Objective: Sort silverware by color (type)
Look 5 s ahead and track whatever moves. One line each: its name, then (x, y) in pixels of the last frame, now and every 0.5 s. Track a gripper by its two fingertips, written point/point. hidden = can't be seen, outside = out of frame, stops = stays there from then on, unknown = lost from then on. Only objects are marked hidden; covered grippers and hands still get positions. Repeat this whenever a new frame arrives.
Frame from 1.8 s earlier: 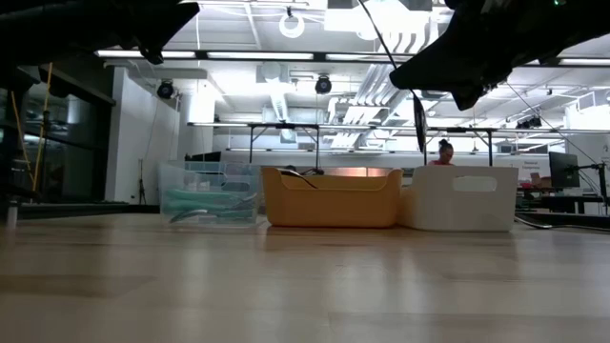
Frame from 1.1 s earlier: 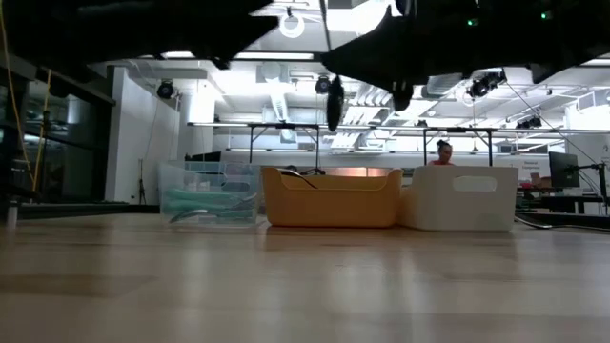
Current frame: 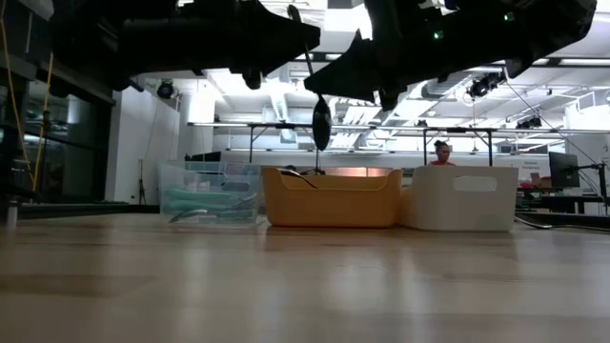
black serving spoon: (315, 87) (293, 104) (300, 110) (308, 116) (316, 139) (313, 152) hidden hidden hidden hidden hidden
robot's left gripper: (320, 40)/(321, 33) (303, 60)/(303, 60) (255, 33)/(255, 33) (322, 81)/(322, 81) (347, 121)/(347, 121) (339, 133)/(339, 133) (337, 137)/(338, 138) (326, 130)/(327, 133) (323, 111)/(323, 110) (294, 61)/(291, 48) (261, 39)/(260, 26)
robot's right gripper: (307, 87)/(307, 87) (338, 97)/(342, 100) (416, 110)/(417, 115) (407, 105)/(410, 111) (407, 106)/(410, 110) (407, 101)/(410, 105) (406, 99)/(410, 104) (405, 95)/(408, 100) (405, 93)/(408, 99) (406, 85)/(405, 93) (396, 90)/(399, 94)

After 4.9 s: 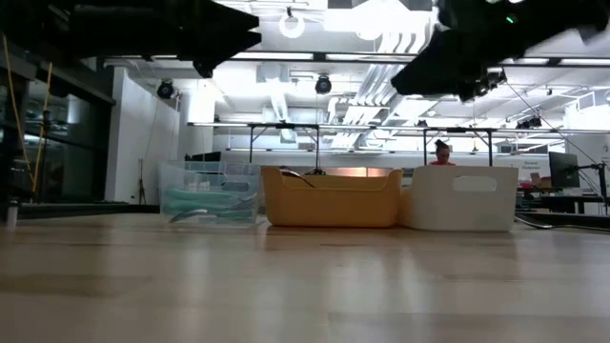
white plastic bin: (457, 199) (457, 199) (457, 199) (457, 199) (452, 199) (448, 198) (447, 198) (446, 198) stops
robot's right gripper: (392, 81)/(395, 89) (513, 127)/(513, 127) (558, 166)/(558, 166) (563, 169)/(563, 169) (570, 190)/(570, 190) (565, 200)/(565, 200) (535, 156)/(535, 156) (586, 166)/(586, 166) outside outside outside

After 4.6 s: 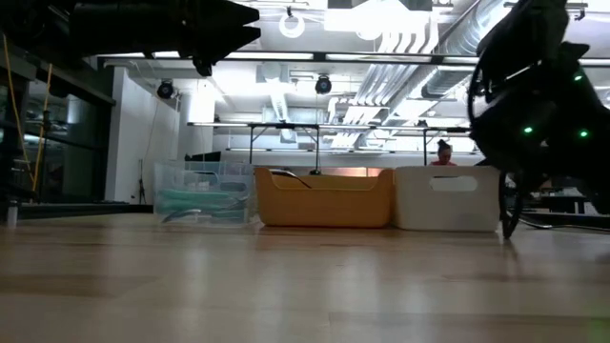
clear plastic bin: (205, 193) (200, 193) (195, 193) stops
orange plastic bin: (324, 200) (319, 200) (315, 199) stops
white plastic bin: (446, 198) (441, 199) (435, 199) (431, 199) (434, 199) (436, 199) (436, 199) (441, 199) stops
robot's right gripper: outside (608, 222)/(608, 222) outside outside (581, 198)/(581, 198) (506, 166)/(506, 166) (512, 199)/(512, 199) (533, 218)/(533, 218) (513, 220)/(513, 220) (518, 213)/(518, 213) (491, 183)/(491, 183)

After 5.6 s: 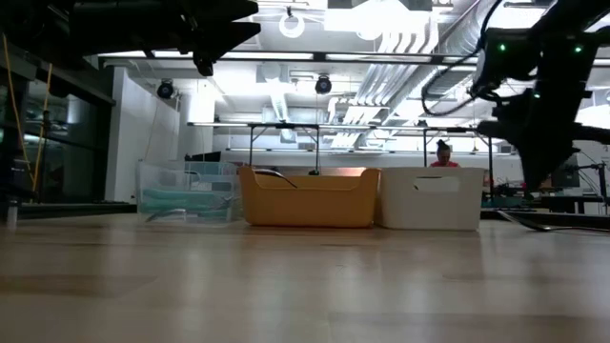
metal serving spoon: (557, 227) (557, 227) (559, 227) (573, 228) (587, 230) (599, 231) (599, 231) (599, 231) (597, 231) (536, 186) (409, 108)
clear plastic bin: (189, 192) (186, 192) (183, 192) (181, 192) (178, 192) stops
orange plastic bin: (309, 199) (306, 199) (302, 199) (299, 199) (296, 199) stops
white plastic bin: (429, 198) (426, 198) (423, 198) (420, 198) (417, 198) stops
robot's left gripper: (260, 26)/(259, 9) (260, 27)/(259, 10) (260, 27)/(259, 10) (260, 27)/(259, 10) (260, 27)/(259, 10) (260, 27)/(259, 10) (261, 27)/(259, 10) (261, 28)/(259, 11) (261, 28)/(259, 10) outside (213, 8)/outside
robot's right gripper: (523, 187)/(523, 187) (520, 202)/(520, 202) (513, 221)/(513, 221) (524, 228)/(524, 228) (557, 233)/(557, 233) outside outside outside/(604, 238) outside (587, 217)/(587, 216) (364, 66)/(364, 66)

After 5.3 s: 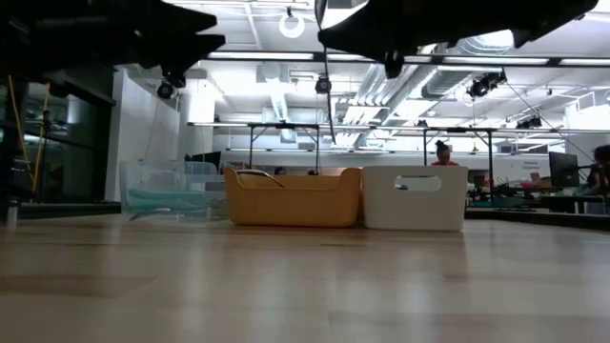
metal serving spoon: (326, 59) (301, 48) (283, 52) (273, 57) (260, 62) (256, 63) (272, 121) (290, 164) (311, 186) (319, 188) (317, 189)
robot's left gripper: (225, 36)/(217, 20) (276, 43)/(270, 25) (298, 62)/(294, 41) (296, 58)/(296, 57) (253, 75)/(253, 74) (266, 75)/(267, 74) (282, 130)/(281, 131) (281, 165)/(280, 166) (282, 162)/(276, 167) (282, 161)/(275, 168) (304, 149)/(298, 158)
robot's right gripper: (322, 40)/(322, 40) (299, 21)/(299, 21) (278, 9)/(278, 9) (280, 16)/(281, 19) (363, 56)/(365, 70) (400, 81)/(403, 96) (396, 93)/(399, 102) stops

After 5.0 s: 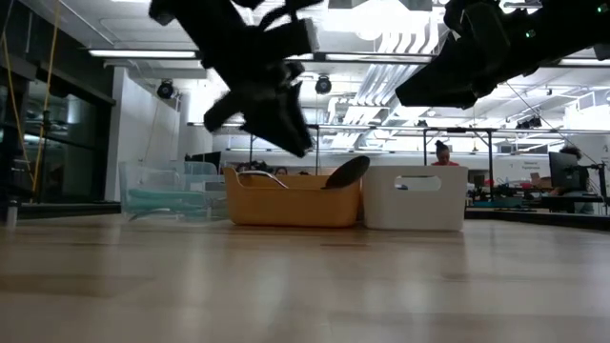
metal serving spoon: (317, 189) (317, 186) (317, 174) (317, 176) hidden hidden hidden hidden hidden hidden hidden
robot's left gripper: (304, 149)/(298, 158) (340, 168)/(340, 182) (335, 151)/(335, 151) (333, 158)/(333, 158) (328, 136)/(330, 141) (253, 69)/(256, 62) (143, 21)/outside outside outside outside outside

